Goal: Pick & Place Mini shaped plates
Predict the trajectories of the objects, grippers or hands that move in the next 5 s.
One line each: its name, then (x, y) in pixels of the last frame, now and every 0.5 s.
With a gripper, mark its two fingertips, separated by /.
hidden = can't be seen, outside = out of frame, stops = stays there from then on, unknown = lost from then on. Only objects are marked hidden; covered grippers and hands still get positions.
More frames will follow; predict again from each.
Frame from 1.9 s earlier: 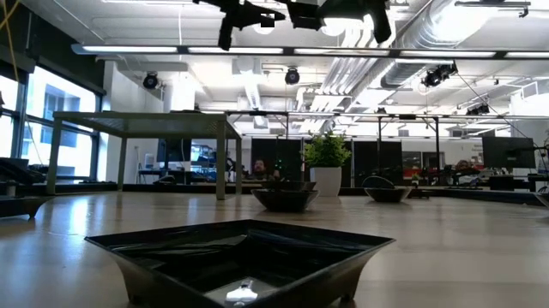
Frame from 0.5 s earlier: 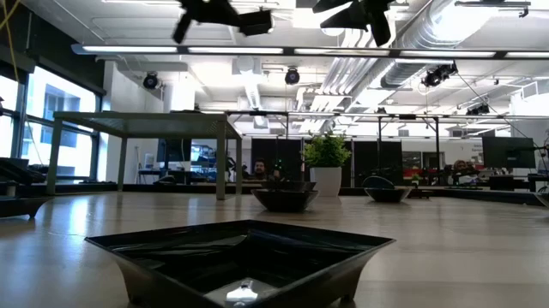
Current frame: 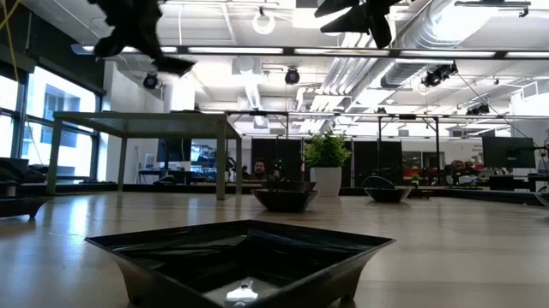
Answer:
black angular mini plate: (174, 65) (157, 91) (150, 107) (149, 113) stops
robot's left gripper: (163, 65)/(163, 65) (145, 87)/(145, 87) (141, 105)/(141, 105) (137, 109)/(141, 106) (138, 105)/(142, 102) (157, 56)/(157, 55) (200, 44)/(200, 44) (237, 31)/(237, 31) (276, 18)/(276, 18) (259, 11)/(259, 11) (250, 28)/(250, 28)
robot's right gripper: (314, 17)/(320, 29) (315, 18)/(321, 30) (314, 17)/(320, 29) (314, 17)/(320, 29) (314, 16)/(320, 28) (314, 16)/(314, 18) (326, 36)/(326, 36) (384, 85)/(384, 85) (405, 134)/(408, 136) (391, 142)/(401, 149) (336, 145)/(345, 154)

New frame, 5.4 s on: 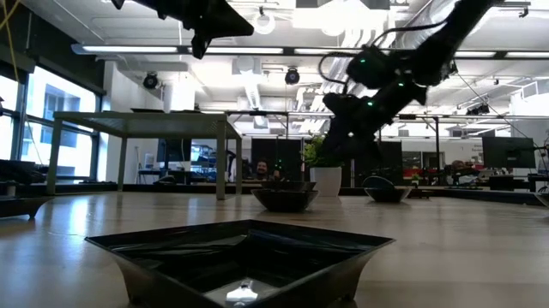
black lobed mini plate: (289, 190) (289, 190) (289, 190) (289, 190) (291, 182) (286, 137) (243, 158) (200, 179) (179, 190) stops
robot's left gripper: (252, 32)/(252, 32) (255, 25)/(255, 25) (255, 26)/(255, 26) (255, 23)/(255, 23) (255, 21)/(255, 21) (250, 23)/(250, 23) (215, 9)/(215, 9) (214, 10)/(214, 10) (207, 28)/(207, 28) (199, 43)/(199, 43) (173, 104)/(176, 102)
robot's right gripper: (316, 157)/(324, 164) (312, 168)/(320, 173) (301, 177)/(313, 184) (306, 190)/(312, 193) (307, 184)/(308, 185) (310, 129)/(311, 129) (252, 123)/(252, 123) (215, 175)/(215, 176) (211, 154)/(219, 161) (253, 109)/(253, 110) (325, 96)/(325, 96)

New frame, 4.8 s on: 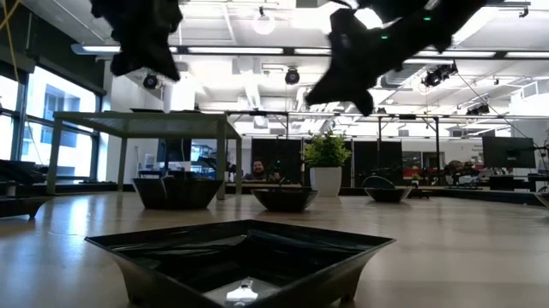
black lobed mini plate: (178, 192) (178, 192) (178, 192) (177, 192) (183, 162) (202, 84) (210, 55) (209, 57) (203, 76) (196, 95) (190, 114)
robot's left gripper: (178, 82)/(178, 82) (168, 140)/(180, 135) (166, 166)/(178, 162) (154, 182)/(166, 179) (158, 181)/(158, 180) (186, 96)/(186, 96) (205, 33)/(205, 33) (195, 52)/(195, 52) (183, 85)/(183, 85) (186, 103)/(186, 103) (182, 105)/(187, 102)
robot's right gripper: (306, 100)/(306, 101) (337, 88)/(337, 88) (336, 85)/(336, 86) (334, 82)/(334, 82) stops

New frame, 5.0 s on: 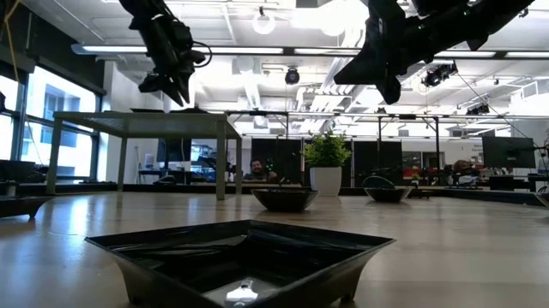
black oval mini plate: (546, 199) (546, 199) (546, 199) (546, 199) (546, 199) (546, 199) (546, 199) (546, 199) (546, 199) (536, 178) (484, 197)
robot's left gripper: (182, 105)/(187, 102) (206, 57)/(206, 57) (276, 2)/(276, 2) (288, 12)/(288, 12) (250, 1)/(250, 0) (235, 7)/(235, 7) (234, 11)/(234, 11) (231, 21)/(231, 21) stops
robot's right gripper: (334, 81)/(334, 81) (334, 81)/(334, 81) (333, 73)/(333, 74) (343, 74)/(343, 74) (414, 79)/(414, 79) outside outside outside outside outside (422, 146)/(421, 146)

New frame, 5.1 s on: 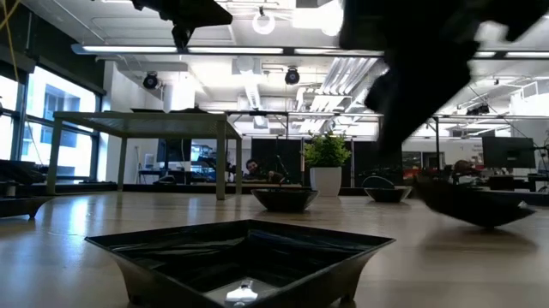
black oval mini plate: (472, 203) (457, 208) (456, 208) (456, 208) (456, 208) (456, 208) (453, 208) (434, 199) (383, 149) (307, 76) (281, 47)
robot's left gripper: (231, 20)/(231, 20) (228, 23)/(228, 23) (229, 25)/(229, 25) (229, 25)/(229, 25) (229, 25)/(229, 25) (228, 27)/(228, 27) (228, 28)/(228, 27) (228, 28)/(228, 28) (228, 29)/(228, 29) (229, 34)/(231, 28) (239, 38)/(245, 25)
robot's right gripper: (383, 155)/(382, 156) (367, 118)/(366, 127) (468, 160)/(469, 174) (478, 188)/(481, 200) (477, 192)/(478, 198) (484, 188)/(486, 197) (476, 197)/(480, 206) (455, 200)/(456, 203) (396, 157)/(396, 158) (320, 90)/(320, 90) (297, 59)/(297, 59)

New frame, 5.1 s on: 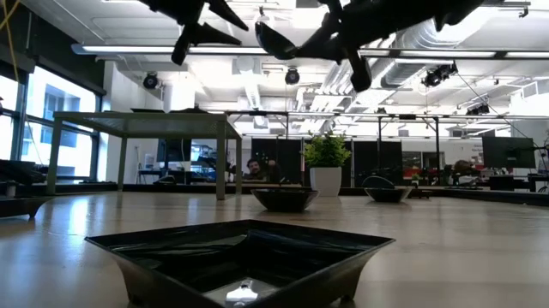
black oval mini plate: (276, 41) (279, 38) (279, 37) (280, 34) (280, 29) (268, 22) (223, 40) (164, 70) (138, 91) (132, 98) (131, 100)
robot's left gripper: (241, 43)/(247, 30) (250, 38)/(256, 25) (252, 35)/(257, 22) (258, 37)/(263, 26) (260, 33)/(260, 33) (251, 24)/(251, 24) (208, 42)/(208, 42) (140, 67)/(140, 67) (125, 82)/(125, 82) (121, 86)/(121, 86) (118, 85)/(122, 87)
robot's right gripper: (295, 54)/(295, 54) (299, 50)/(300, 50) (299, 48)/(299, 48) (298, 46)/(298, 46) (295, 41)/(298, 46) (284, 28)/(293, 48) (280, 24)/(288, 43) (277, 18)/(283, 36) (276, 16)/(279, 34) (278, 8)/(278, 28) (278, 8)/(278, 28)

